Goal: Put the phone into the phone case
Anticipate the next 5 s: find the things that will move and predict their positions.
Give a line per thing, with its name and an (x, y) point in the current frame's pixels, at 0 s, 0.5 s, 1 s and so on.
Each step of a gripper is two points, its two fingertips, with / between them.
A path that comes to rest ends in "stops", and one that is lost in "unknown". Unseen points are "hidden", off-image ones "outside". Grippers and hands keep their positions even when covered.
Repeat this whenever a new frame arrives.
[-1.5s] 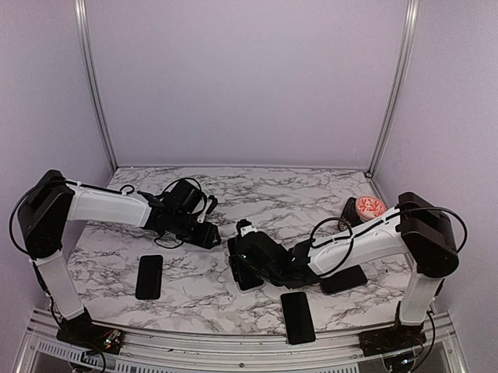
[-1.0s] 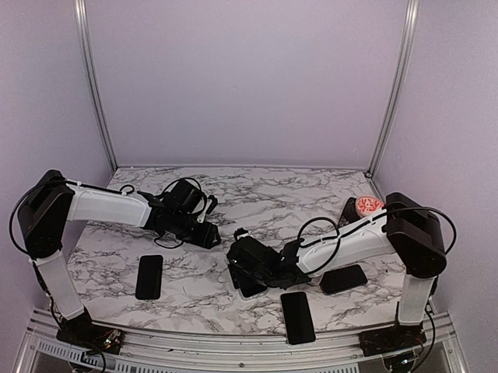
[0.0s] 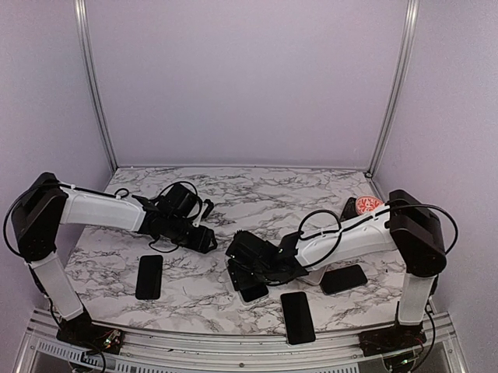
black phone: (247, 277) (244, 277) (242, 278) (241, 278) (241, 279) (240, 280) (238, 281) (237, 282) (241, 286) (246, 291) (251, 295)
clear phone case: (247, 278) (244, 279) (242, 279) (241, 280) (241, 280) (240, 281) (238, 282) (237, 283) (241, 287) (246, 292) (251, 296)
robot's left gripper: (201, 242)/(215, 246) (203, 263)/(214, 268) (216, 290)/(224, 295) (227, 293)/(232, 297) (227, 291)/(233, 296) (219, 236)/(227, 238) (226, 250)/(232, 252) (224, 257)/(229, 259) (223, 259)/(229, 262) (216, 267)/(225, 272) (208, 257)/(218, 262)
robot's right gripper: (233, 277)/(257, 269) (240, 268)/(260, 262) (263, 289)/(270, 287) (260, 294)/(260, 294) (258, 294)/(274, 286) (235, 287)/(266, 274) (227, 297)/(257, 285) (230, 294)/(255, 281) (230, 295)/(256, 282) (228, 292)/(254, 278) (238, 306)/(263, 287)

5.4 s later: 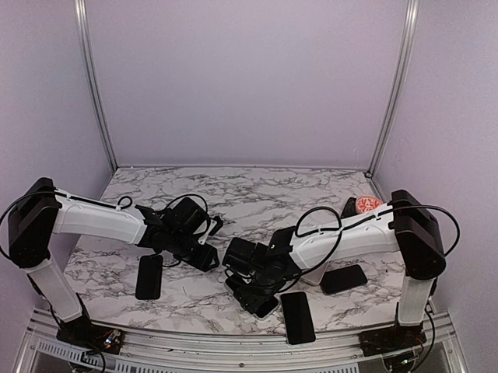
black phone: (252, 295) (254, 294) (251, 275) (248, 271) (249, 273) (248, 273) (246, 274) (246, 278) stops
clear phone case: (252, 296) (254, 295) (251, 276) (248, 272) (249, 274) (248, 273) (246, 274) (246, 278) stops
robot's left gripper: (207, 260)/(218, 265) (209, 259)/(225, 264) (224, 260)/(238, 259) (235, 253)/(242, 253) (237, 257)/(243, 256) (237, 260)/(240, 261) (239, 263)/(241, 266) (242, 267)/(243, 271) (242, 270)/(243, 274) (237, 269)/(239, 282) (231, 268)/(232, 273)
robot's right gripper: (245, 307)/(264, 291) (247, 304)/(266, 288) (241, 287)/(261, 269) (238, 280)/(258, 261) (241, 281)/(260, 262) (236, 282)/(260, 258) (264, 266)/(277, 238) (255, 266)/(256, 246) (247, 267)/(246, 256) (245, 269)/(244, 263) (245, 268)/(245, 263)

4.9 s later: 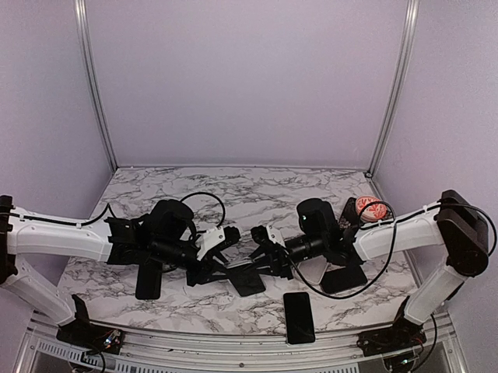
black phone: (245, 279) (246, 278) (249, 270) (246, 258) (242, 245) (243, 243) (246, 247) (246, 246) (243, 252) (241, 251) (238, 246)
clear phone case: (245, 278) (246, 277) (249, 269) (246, 256) (242, 244) (243, 242) (246, 245) (246, 245) (243, 250) (241, 249) (238, 244)
robot's left gripper: (230, 268)/(232, 277) (234, 264)/(237, 276) (233, 257)/(238, 280) (241, 238)/(244, 252) (247, 244)/(248, 246) (247, 245)/(248, 248) (242, 251)/(243, 253) (241, 255)/(241, 257) (241, 253)/(241, 255) (244, 252)/(244, 255) (245, 248)/(245, 251)
robot's right gripper: (245, 269)/(244, 263) (247, 268)/(246, 263) (250, 262)/(250, 257) (247, 239)/(246, 233) (248, 229)/(247, 222) (257, 232)/(254, 194) (249, 245)/(244, 208) (239, 252)/(235, 229) (237, 246)/(236, 241) (259, 247)/(258, 209) (250, 237)/(249, 233)

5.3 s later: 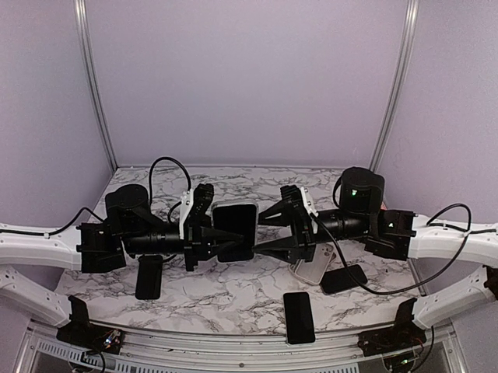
black phone: (235, 232) (237, 234) (240, 228) (242, 223) (245, 218) (248, 216) (251, 213) (254, 219) (257, 231) (260, 243) (262, 246)
clear phone case: (235, 231) (237, 233) (240, 228) (242, 222) (245, 217) (248, 215) (251, 213) (254, 219) (257, 231) (260, 243) (262, 247)
robot's left gripper: (243, 236)/(243, 239) (246, 239)/(246, 242) (238, 234)/(240, 257) (237, 244)/(238, 250) (254, 233)/(256, 248) (256, 231)/(258, 243) (211, 209)/(226, 232) (200, 216)/(219, 229) (195, 218)/(217, 228) (194, 224)/(217, 235) (181, 225)/(210, 233)
robot's right gripper: (253, 248)/(251, 222) (252, 237)/(251, 235) (253, 234)/(252, 231) (257, 225)/(256, 223) (259, 217)/(259, 215) (261, 212)/(261, 209) (266, 196)/(266, 195) (261, 223)/(262, 223) (263, 238)/(264, 238) (269, 240)/(272, 240) (277, 240)/(283, 241)

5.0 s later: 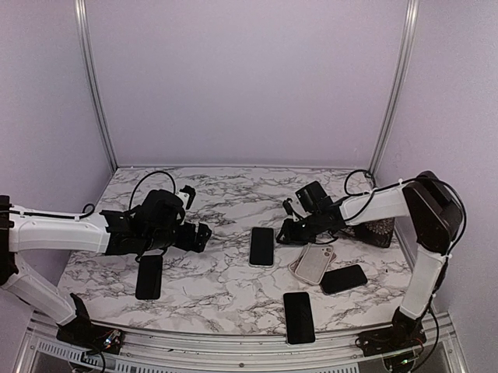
frosted grey phone case: (314, 261) (314, 261) (314, 261) (314, 261) (318, 262) (271, 247) (246, 260) (232, 282) stops
robot's left gripper: (181, 225)/(210, 233) (143, 250)/(174, 251) (138, 231)/(171, 230) (144, 228)/(177, 231) (145, 226)/(178, 230) (137, 232)/(169, 235) (134, 242)/(166, 245) (136, 241)/(168, 244) (140, 247)/(171, 248) (133, 277)/(163, 275) (133, 278)/(164, 277)
robot's right gripper: (277, 240)/(283, 241) (280, 212)/(309, 205) (326, 244)/(342, 240) (322, 255)/(336, 254) (329, 256)/(329, 256) (293, 221)/(293, 221) (247, 262)/(247, 262) (239, 267)/(239, 267) (221, 238)/(253, 229) (243, 233)/(274, 222) (247, 237)/(277, 224)

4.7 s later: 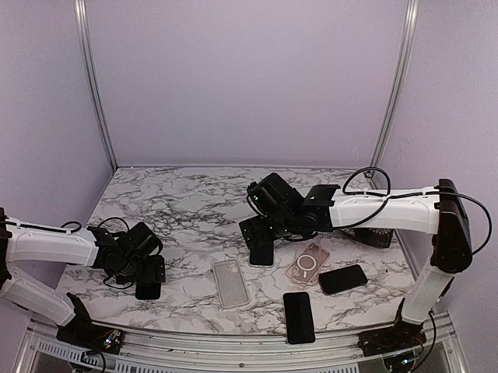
black phone: (149, 277) (151, 277) (153, 280) (158, 256) (163, 227) (166, 222) (190, 223) (242, 245) (258, 269) (251, 271) (258, 250)
robot's left gripper: (133, 277)/(163, 275) (135, 279)/(166, 281) (143, 279)/(166, 281) (144, 260)/(167, 261) (153, 223)/(177, 227) (152, 218)/(177, 222) (167, 220)/(197, 235) (206, 269)/(225, 298) (194, 267)/(214, 297) (189, 258)/(213, 282) (187, 277)/(206, 297)
robot's right gripper: (244, 234)/(275, 222) (247, 237)/(277, 224) (249, 236)/(279, 222) (238, 232)/(267, 221) (179, 193)/(199, 187) (165, 214)/(171, 211) (195, 206)/(196, 205) (259, 202)/(260, 201) (262, 263)/(263, 262) (250, 271)/(251, 270) (260, 243)/(261, 242)

